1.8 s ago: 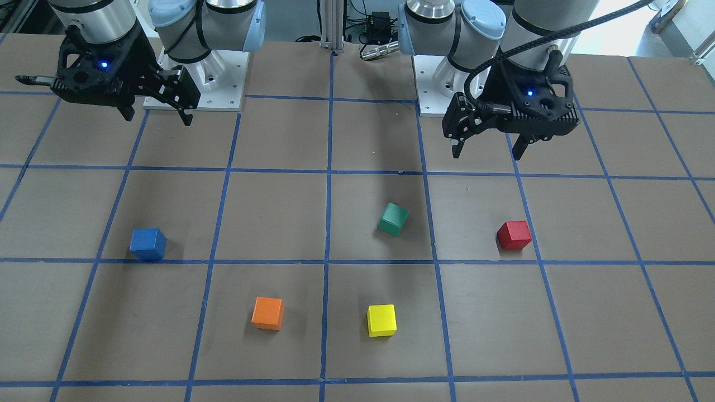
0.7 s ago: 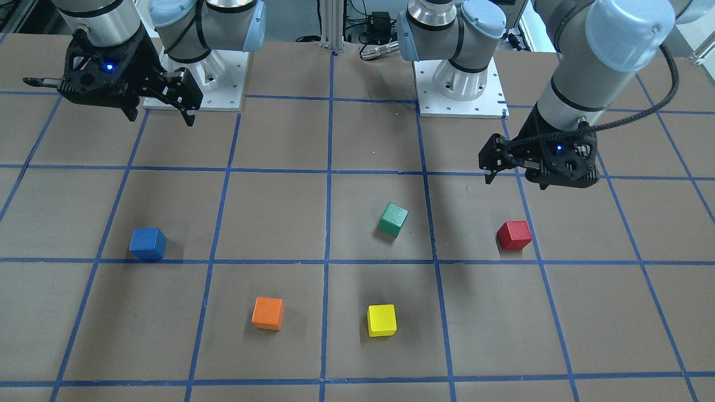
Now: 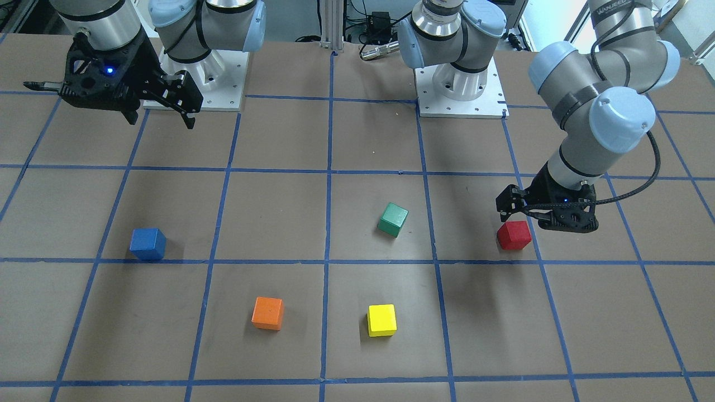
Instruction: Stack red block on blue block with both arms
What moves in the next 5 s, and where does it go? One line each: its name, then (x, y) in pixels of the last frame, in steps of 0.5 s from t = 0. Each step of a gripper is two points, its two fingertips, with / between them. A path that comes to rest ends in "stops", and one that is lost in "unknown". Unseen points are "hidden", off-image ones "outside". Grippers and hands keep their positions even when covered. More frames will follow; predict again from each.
red block: (514, 234) (514, 234) (514, 234) (502, 234) (447, 234) (364, 233) (332, 246) (325, 250) stops
robot's left gripper: (546, 222)/(504, 218) (536, 227)/(499, 226) (529, 233)/(502, 232) (525, 232)/(502, 231) (453, 232)/(427, 229) (374, 229)/(348, 226) (344, 244)/(320, 241) (343, 253)/(308, 248) (380, 248)/(334, 241) (459, 204)/(407, 193) (495, 164)/(439, 156)
robot's right gripper: (191, 126)/(138, 122) (192, 127)/(139, 123) (192, 129)/(140, 125) (191, 139)/(139, 135) (192, 147)/(140, 144) (192, 146)/(140, 143) (188, 144)/(134, 140) (190, 143)/(137, 140) (190, 140)/(138, 136) (201, 153)/(150, 149) (244, 196)/(195, 192)

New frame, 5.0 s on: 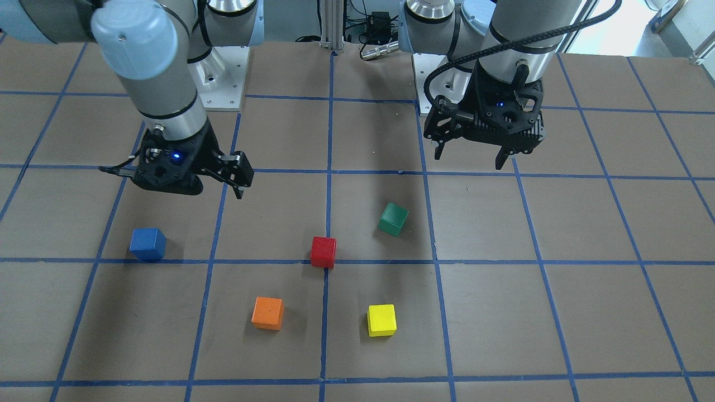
red block: (323, 252) (323, 252) (323, 252) (323, 252) (323, 252) (322, 251) (321, 249) (306, 247) (240, 246) (183, 246) (157, 246)
robot's right gripper: (238, 192)/(189, 187) (291, 222)/(245, 218) (320, 240)/(277, 234) (336, 249)/(294, 244) (337, 252)/(297, 246) (341, 251)/(302, 246) (337, 252)/(309, 249) (328, 247)/(304, 245) (266, 235)/(238, 232) (191, 245)/(162, 243) (158, 244)/(129, 245)

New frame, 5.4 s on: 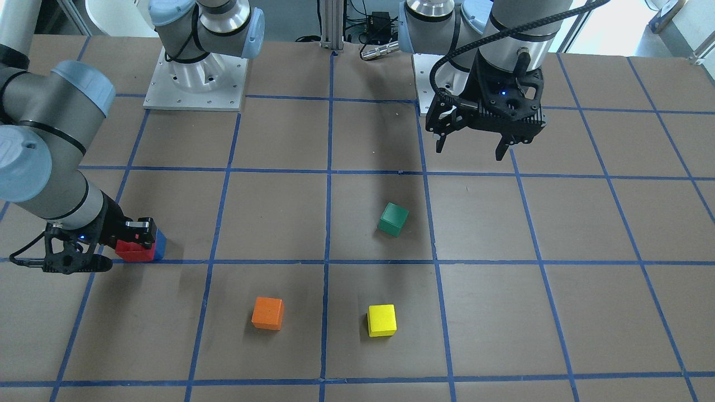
robot's right gripper: (149, 244)/(121, 245) (150, 247)/(123, 248) (141, 246)/(114, 246) (147, 240)/(121, 241) (146, 238)/(120, 238) (147, 237)/(120, 238) (149, 236)/(121, 237) (155, 232)/(110, 234) (137, 210)/(88, 211) (129, 156)/(74, 153) (170, 145)/(116, 140)

